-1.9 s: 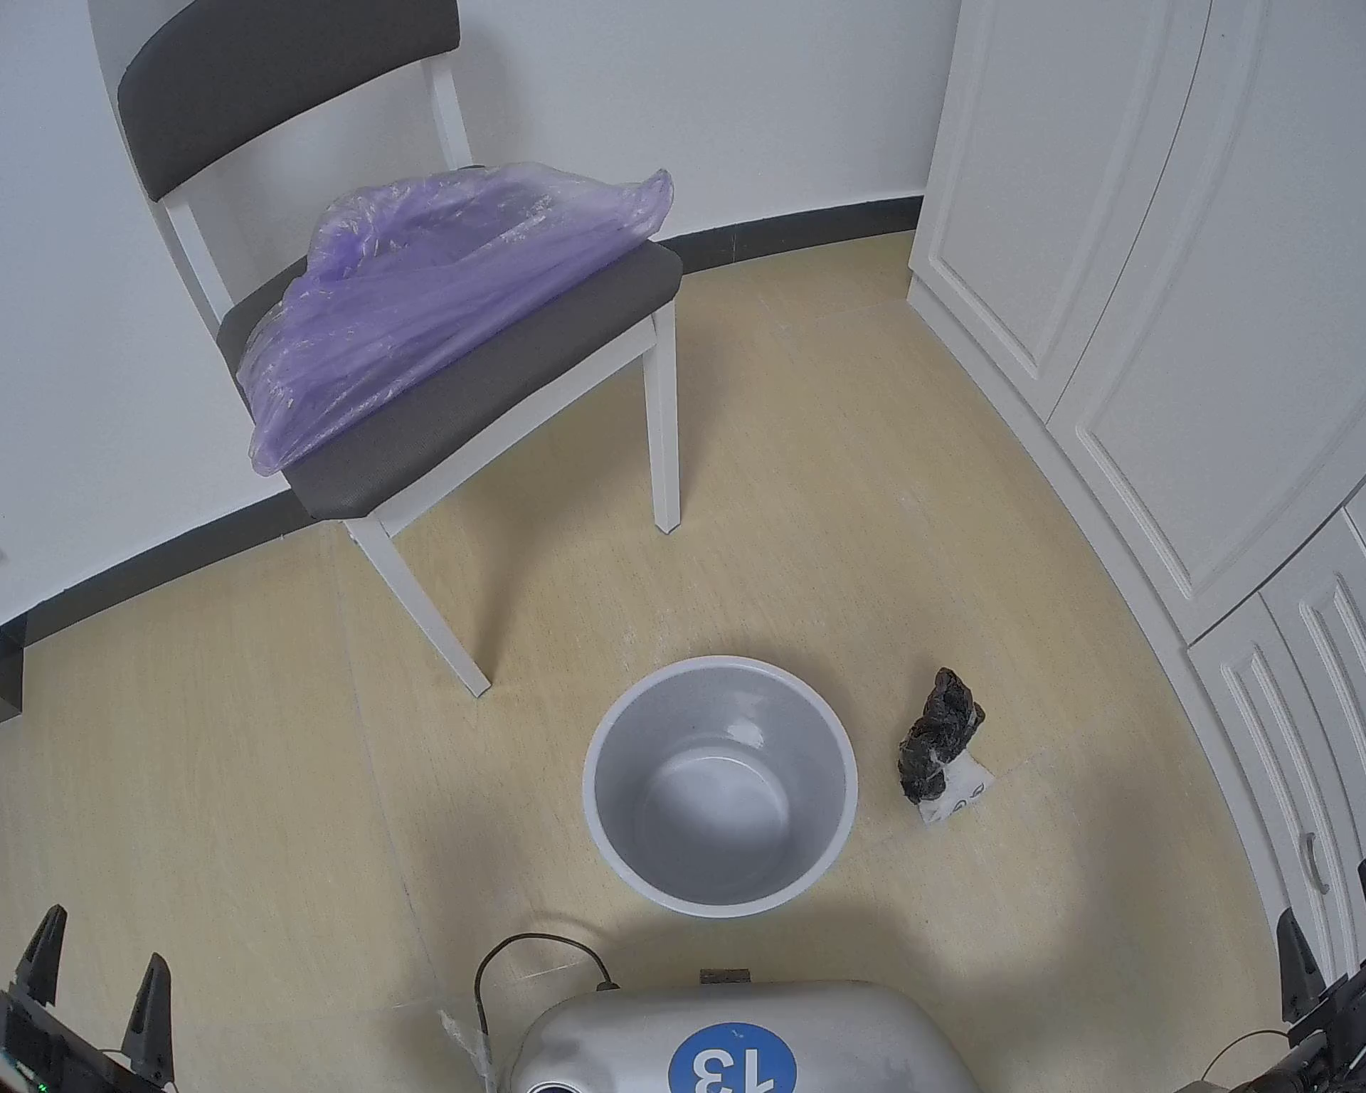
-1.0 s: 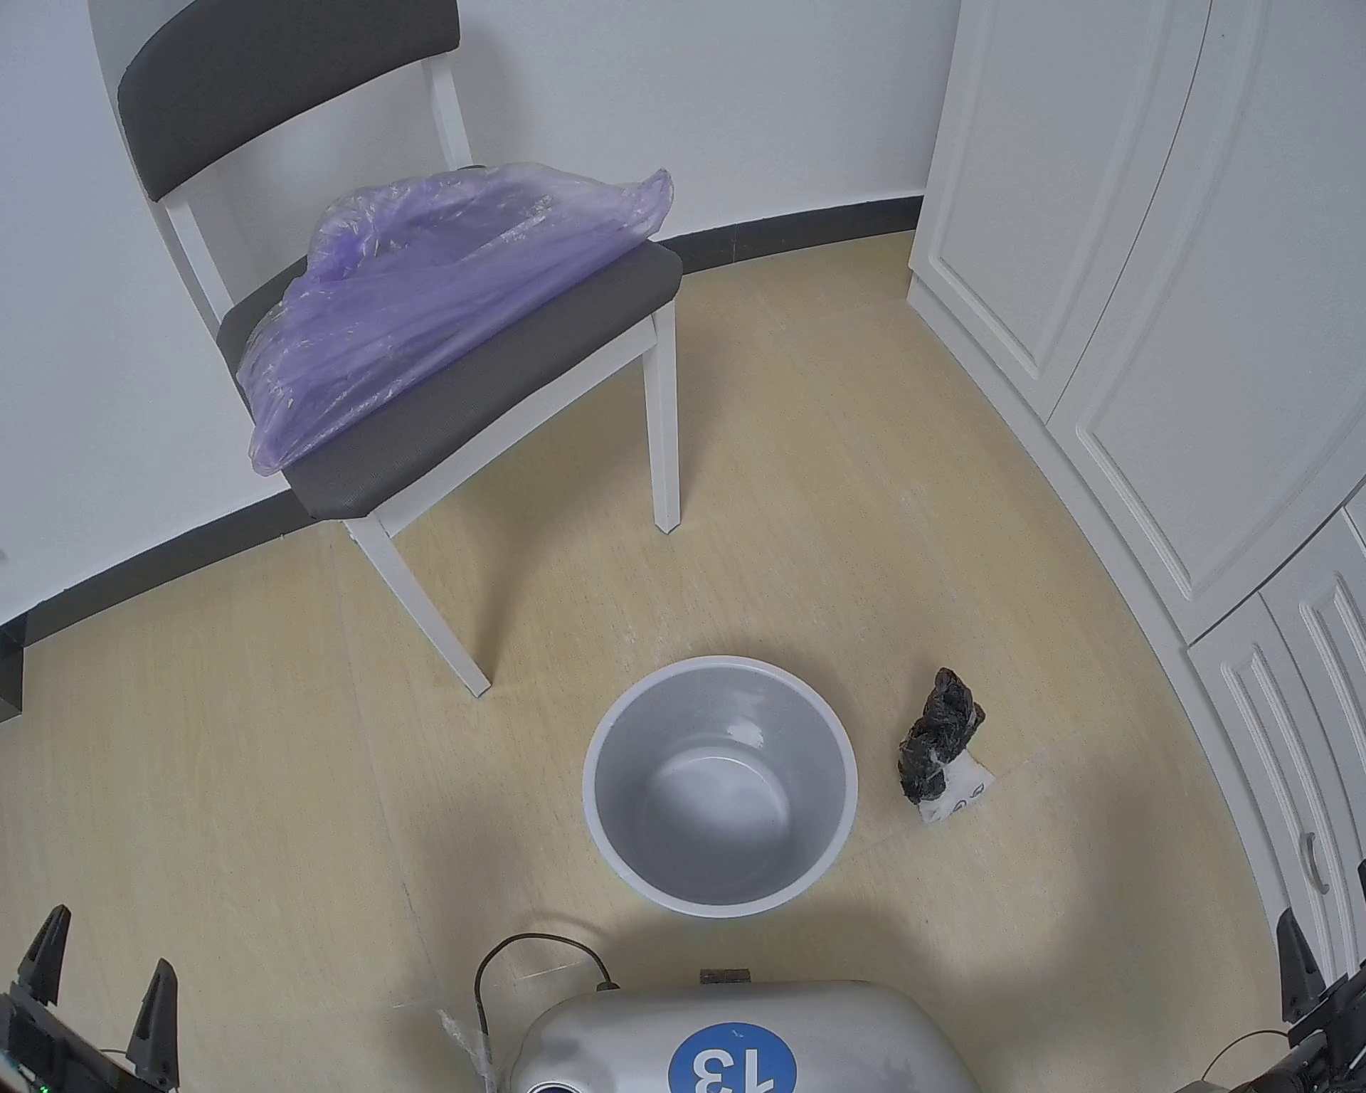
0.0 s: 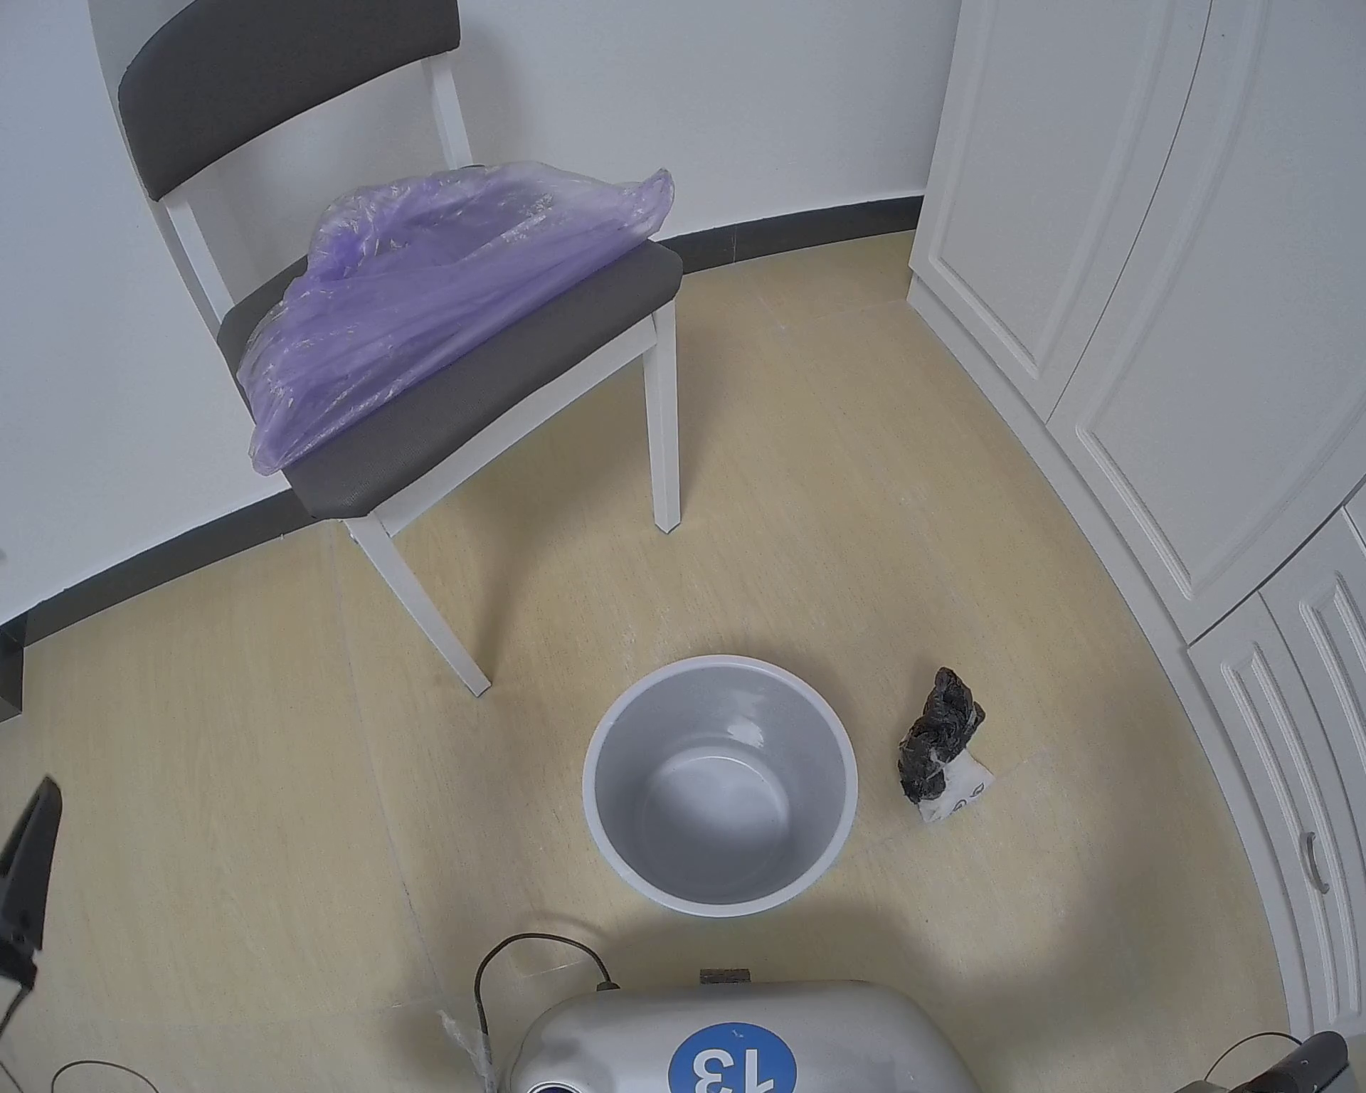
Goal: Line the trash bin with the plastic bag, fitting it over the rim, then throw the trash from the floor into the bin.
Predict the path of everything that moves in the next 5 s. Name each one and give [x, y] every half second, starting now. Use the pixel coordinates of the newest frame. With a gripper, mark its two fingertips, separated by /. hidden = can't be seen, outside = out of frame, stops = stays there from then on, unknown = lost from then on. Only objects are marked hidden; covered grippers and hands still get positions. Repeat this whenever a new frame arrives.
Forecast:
purple plastic bag: [427, 292] [427, 292] [427, 292] [427, 292] [427, 289] [430, 283] [435, 261] [442, 235] [466, 237] [505, 249] [509, 255]
robot's left gripper: outside/[69, 750] [94, 537]/[201, 588] [179, 428]/[282, 476] [204, 397]/[305, 438] [219, 373]/[287, 397] [256, 366]/[261, 368] [278, 250]/[284, 251] [296, 94]/[303, 94] [336, 12]/[344, 12] outside outside
robot's right gripper: outside outside [1290, 456]/[1348, 480] [1253, 474]/[1318, 493] [1250, 469]/[1314, 491] [1231, 466]/[1298, 497] [1058, 441]/[1152, 491] [910, 450]/[1015, 502] [866, 437]/[965, 500] [855, 425]/[940, 496] [851, 414]/[918, 492]

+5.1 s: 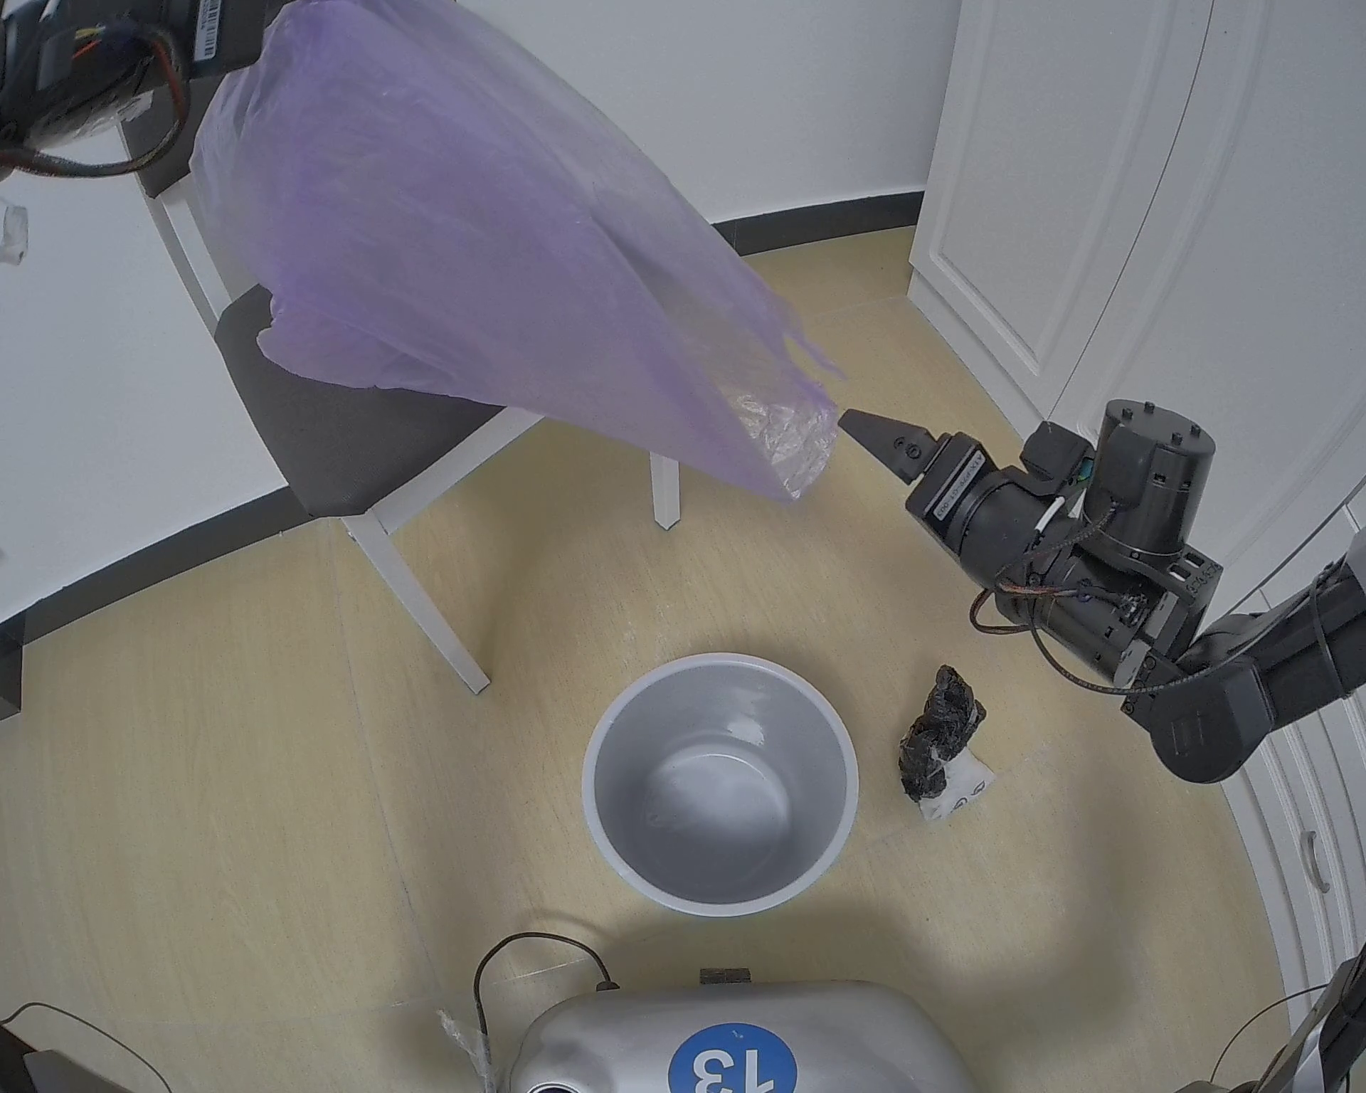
purple plastic bag: [508, 256] [487, 267] [478, 274] [491, 288] [544, 431] [615, 659] [635, 776] [647, 828] [675, 751] [704, 759] [770, 789]
robot's left gripper: outside outside outside outside [324, 168]/[331, 170] [314, 638]/[320, 644] [235, 785]/[240, 792] [273, 746]/[278, 754] [507, 715]/[514, 723] [636, 701]/[644, 707] [705, 695]/[713, 699]
robot's right gripper: [840, 420]/[907, 496] [767, 447]/[841, 515] [735, 463]/[813, 528] [761, 503]/[782, 521] [830, 568]/[834, 570] [951, 699]/[957, 698] [1030, 742]/[1034, 740] [1004, 681]/[1009, 678] [802, 593]/[809, 590] [785, 691]/[791, 687] [814, 716]/[820, 712]

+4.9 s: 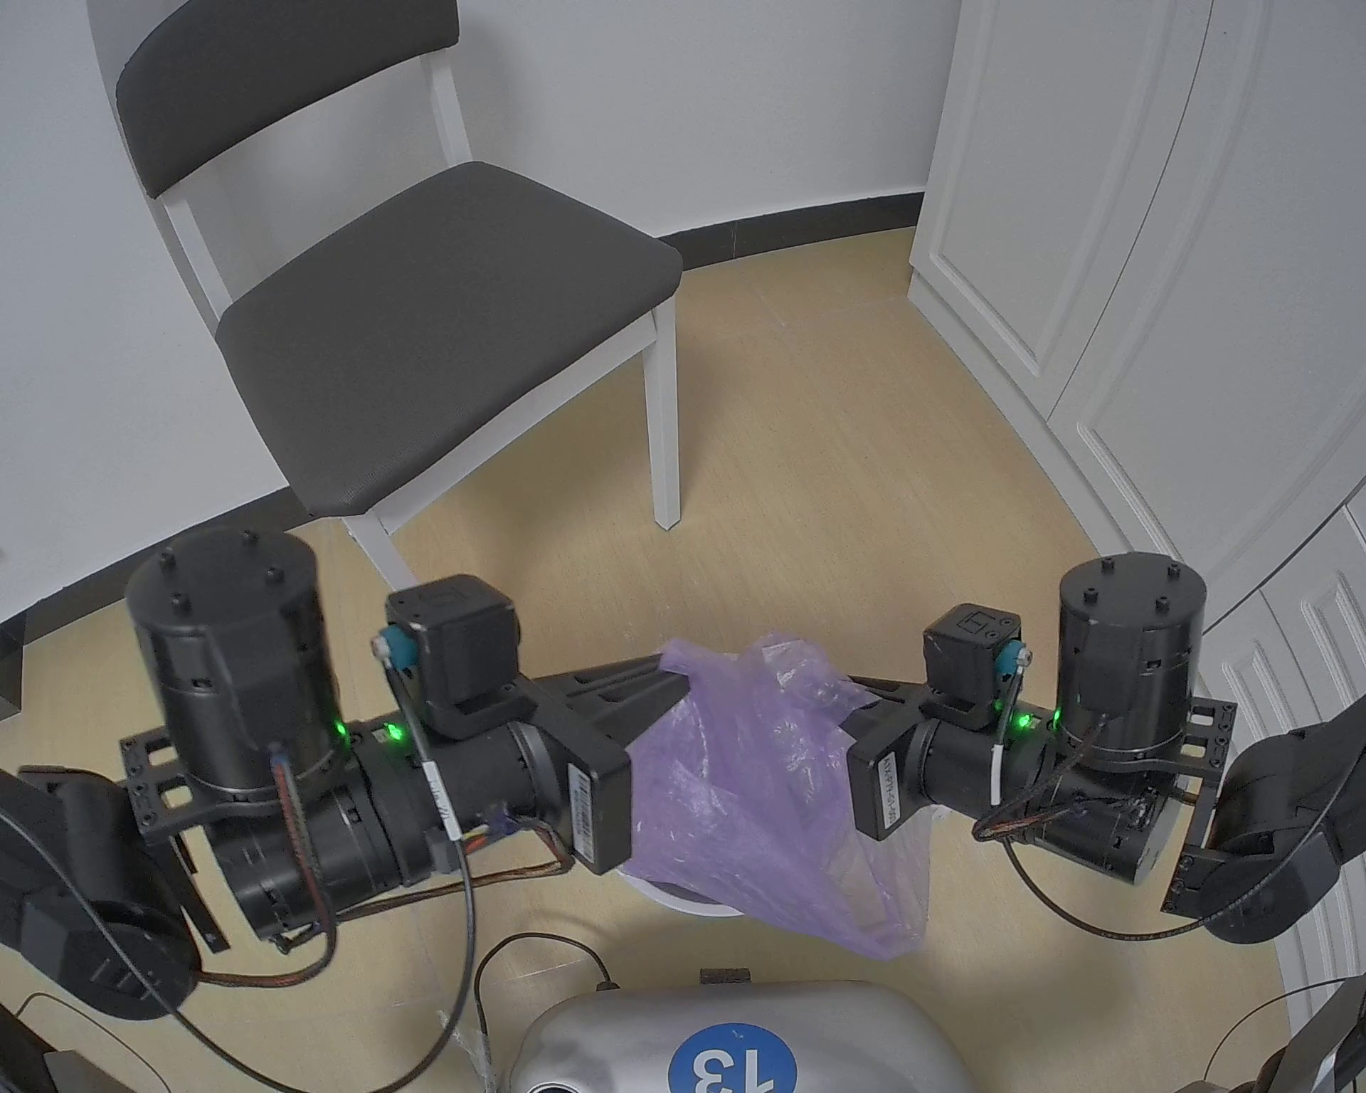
purple plastic bag: [773, 790] [758, 785] [742, 781] [740, 768] [748, 775] [753, 798] [755, 819] [757, 839] [745, 826] [736, 820] [733, 830]
robot's left gripper: [692, 685]/[699, 689] [737, 717]/[743, 720] [670, 657]/[675, 658] [562, 624]/[566, 624] [541, 699]/[546, 700] [541, 776]/[546, 777] [548, 831]/[553, 833] [553, 837]/[558, 839] [540, 750]/[544, 752] [528, 750]/[532, 751] [526, 789]/[530, 790]
robot's right gripper: [817, 699]/[823, 695] [811, 740]/[816, 737] [807, 701]/[813, 699] [923, 683]/[928, 682] [972, 718]/[976, 716] [981, 763]/[985, 760] [991, 832]/[994, 827] [992, 834]/[995, 829] [929, 769]/[933, 766] [921, 803]/[925, 800] [953, 819]/[957, 815]

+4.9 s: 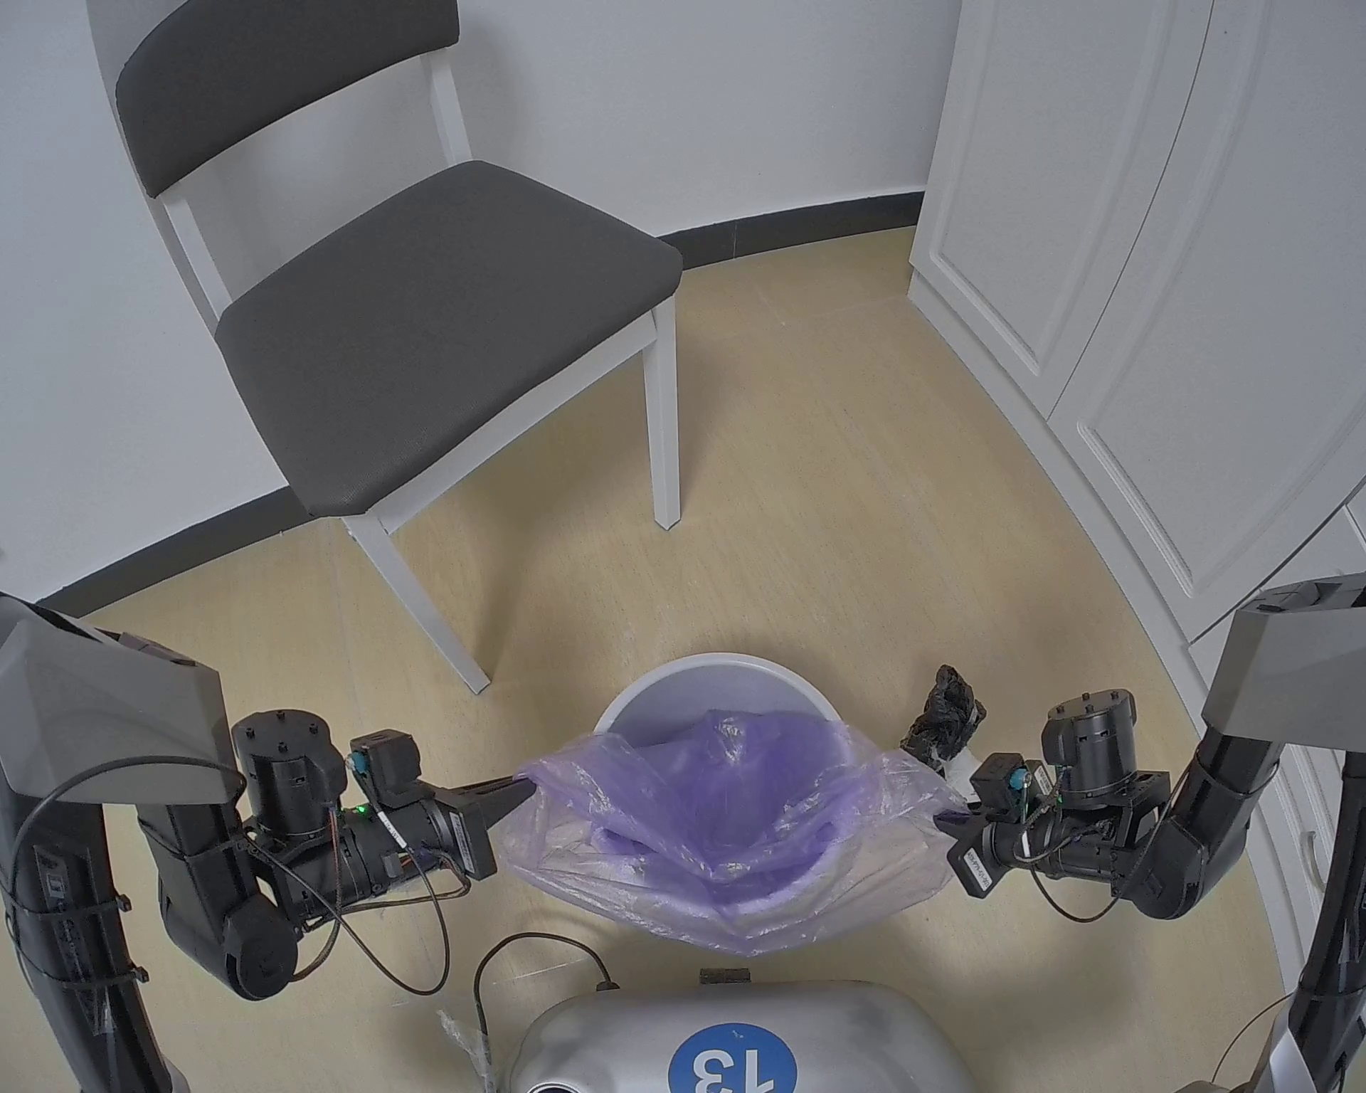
robot's left gripper: [530, 791]/[534, 792] [525, 767]/[529, 768] [533, 770]/[537, 771] [538, 775]/[542, 777] [554, 789]/[558, 791] [563, 795]/[567, 797] [576, 806]/[581, 808] [525, 785]/[611, 819] [512, 771]/[599, 806] [511, 765]/[599, 801] [502, 754]/[590, 788]
robot's right gripper: [944, 819]/[947, 815] [941, 848]/[984, 795] [936, 844]/[1000, 761] [892, 724]/[967, 661] [808, 726]/[891, 658] [832, 646]/[933, 584] [739, 746]/[834, 668] [667, 818]/[743, 715] [640, 854]/[709, 754] [646, 877]/[709, 783] [691, 749]/[695, 744]

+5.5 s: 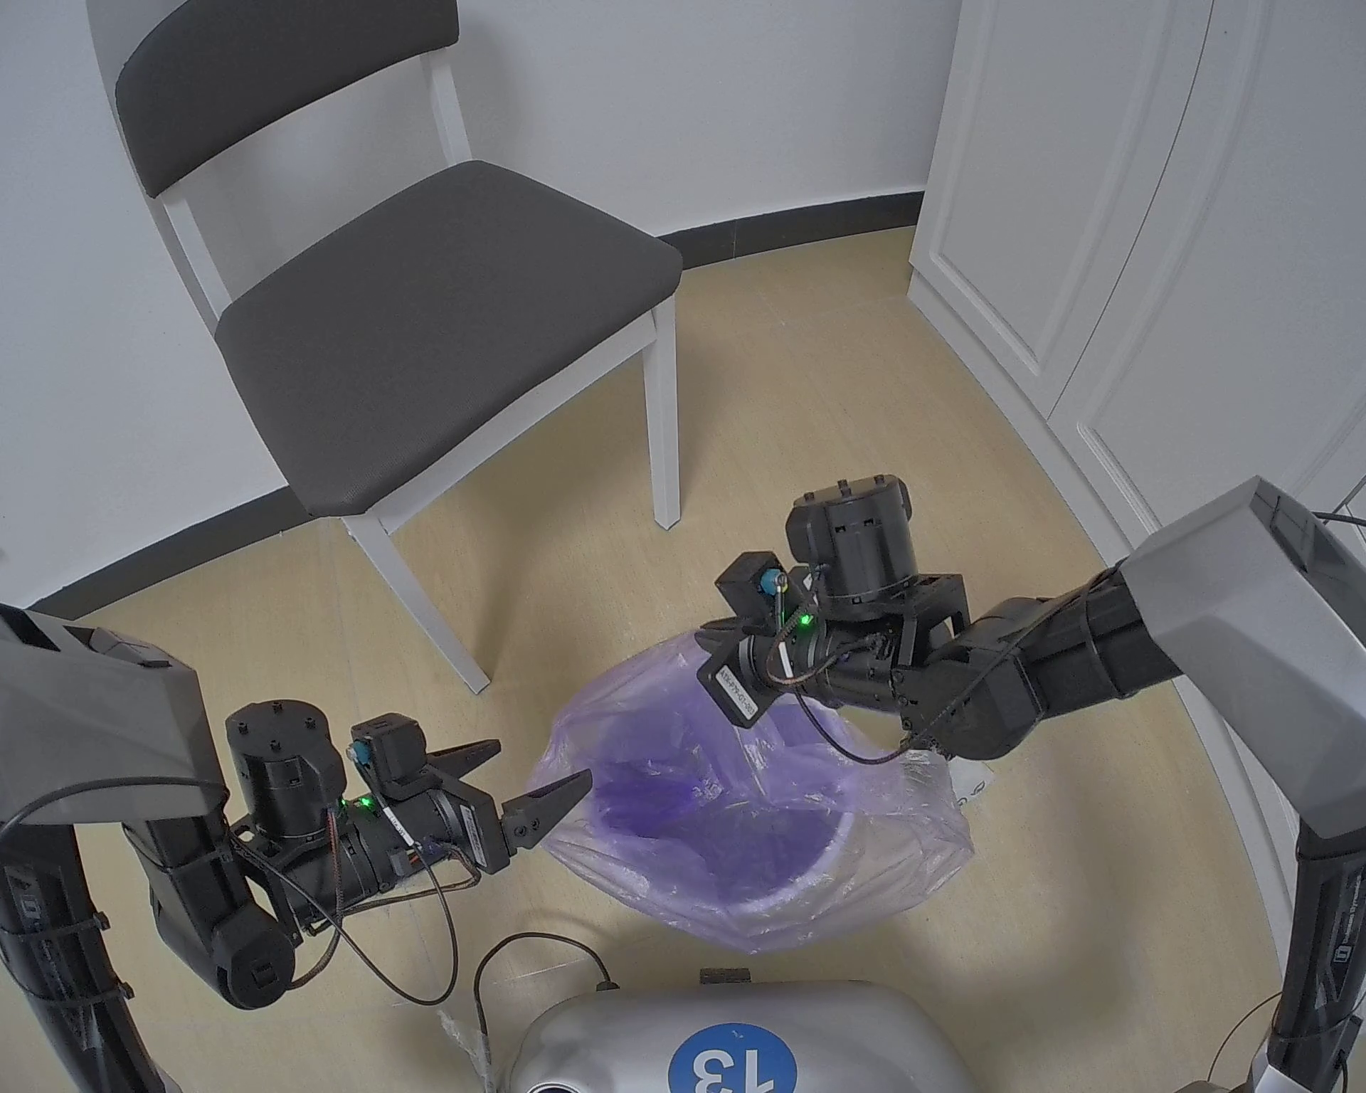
purple plastic bag: [747, 794] [744, 770] [741, 761] [739, 764] [737, 766] [736, 766] [736, 766] [733, 771] [726, 781] stops
robot's left gripper: [500, 751]/[588, 786] [491, 746]/[578, 779] [488, 746]/[575, 778] [483, 744]/[571, 776] [481, 755]/[574, 791] [453, 716]/[548, 752] [435, 690]/[531, 726] [422, 675]/[518, 709] stops
robot's right gripper: [700, 622]/[704, 618] [710, 567]/[714, 564] [716, 553]/[720, 549] [664, 595]/[748, 522] [672, 713]/[757, 624] [560, 879]/[643, 774] [572, 892]/[633, 811] [559, 862]/[563, 857] [536, 890]/[540, 884] [528, 911]/[532, 905] [543, 905]/[546, 900]

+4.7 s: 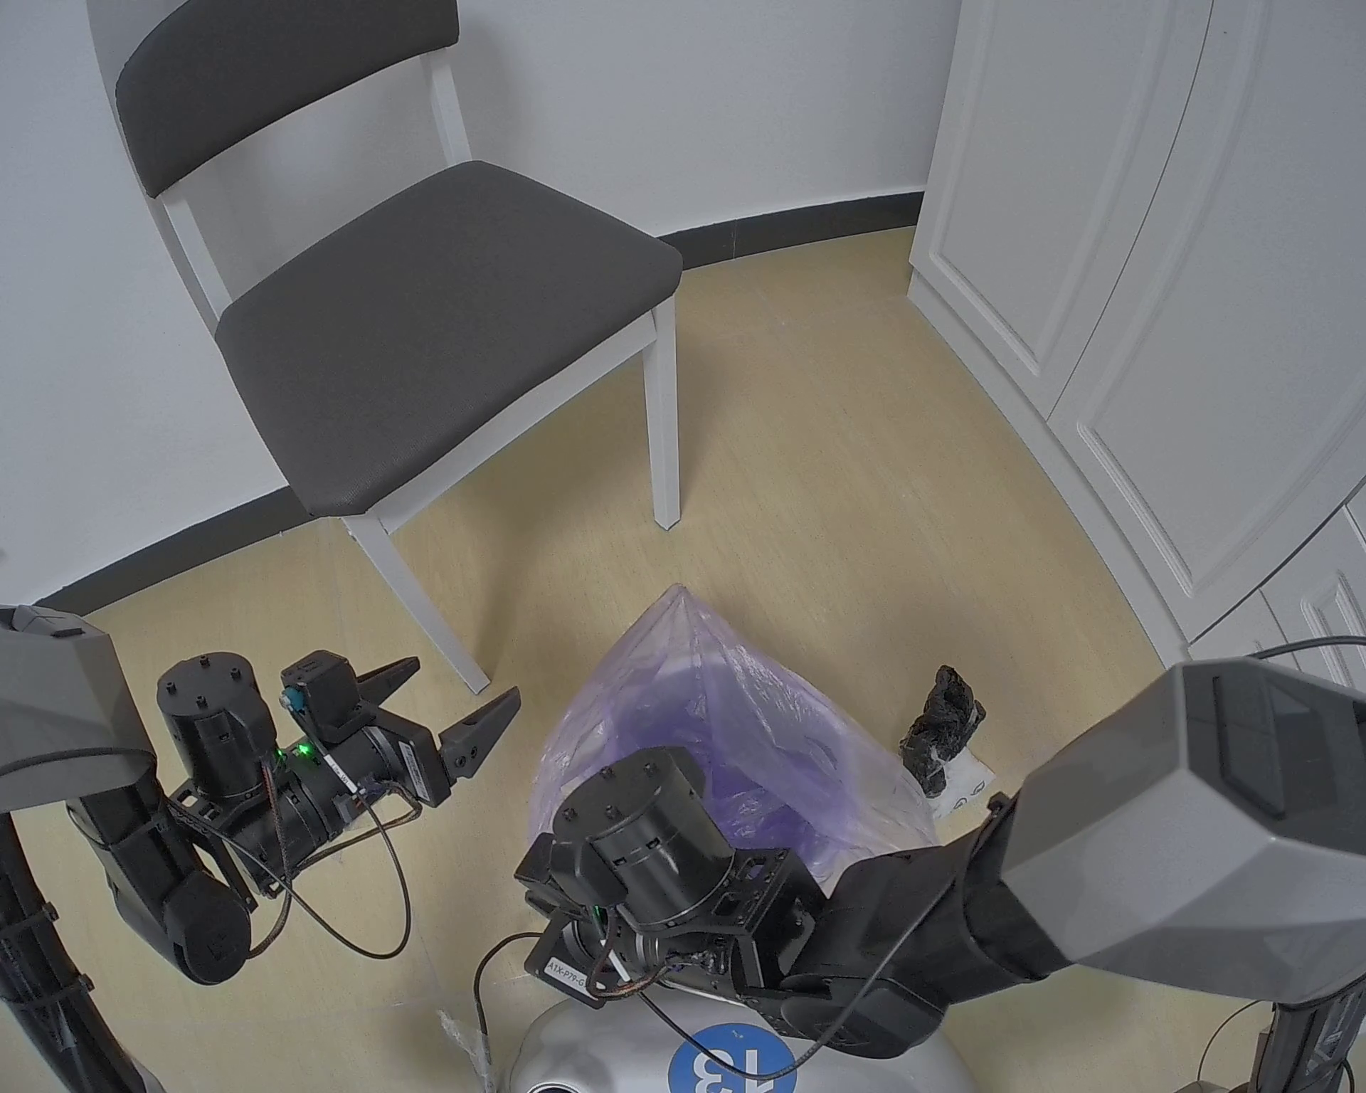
robot's left gripper: [421, 668]/[518, 703] [420, 665]/[517, 700] [422, 666]/[518, 702] [425, 669]/[521, 706] [451, 707]/[548, 747] [477, 710]/[577, 756] [481, 711]/[583, 758] [480, 708]/[583, 757] [506, 685]/[608, 734] [528, 693]/[624, 743] [494, 663]/[585, 709]
robot's right gripper: [532, 896]/[536, 890] [535, 894]/[539, 889] [562, 864]/[566, 858] [519, 912]/[592, 815] [654, 822]/[750, 719] [721, 764]/[806, 670] [754, 762]/[827, 682] [809, 707]/[812, 703] [826, 679]/[850, 656] [767, 689]/[852, 611] [785, 709]/[866, 633]

